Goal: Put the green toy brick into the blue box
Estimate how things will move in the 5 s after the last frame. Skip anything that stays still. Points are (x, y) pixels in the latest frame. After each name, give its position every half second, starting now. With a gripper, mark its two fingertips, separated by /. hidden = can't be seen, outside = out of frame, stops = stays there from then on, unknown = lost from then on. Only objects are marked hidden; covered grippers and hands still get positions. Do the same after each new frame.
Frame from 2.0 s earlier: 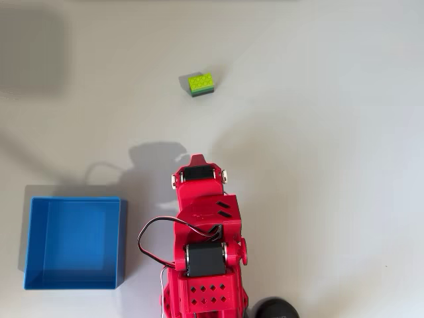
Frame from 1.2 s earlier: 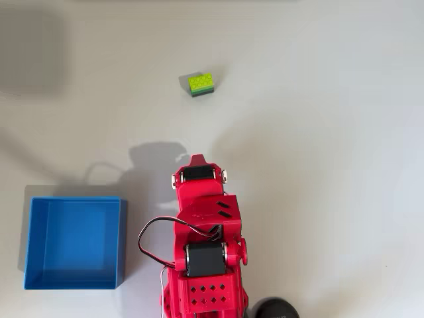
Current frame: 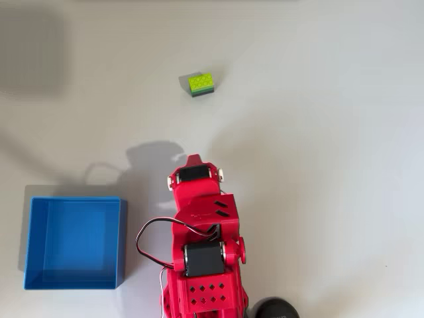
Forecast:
red robot gripper: (193, 155)/(194, 164) (192, 142)/(193, 152) (203, 112)/(203, 131) (214, 82)/(212, 110) (222, 60)/(219, 94) (215, 69)/(213, 97) (204, 73)/(204, 95) (200, 78)/(201, 93) (199, 75)/(200, 88) (179, 90)/(182, 102) (132, 144)/(138, 153)

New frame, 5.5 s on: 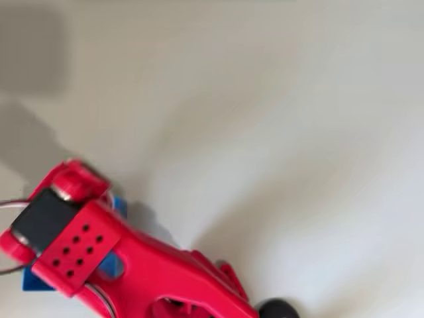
green toy brick: hidden (79, 235) hidden hidden hidden hidden hidden (94, 240) stops
red robot gripper: (86, 197)/(95, 203) (72, 233)/(85, 237) (68, 231)/(87, 238) (64, 229)/(88, 239) (60, 228)/(89, 240) (111, 197)/(130, 209) (163, 167)/(171, 178) (195, 156)/(196, 166) (197, 166)/(198, 173) (199, 172)/(200, 179) (199, 175)/(200, 181)

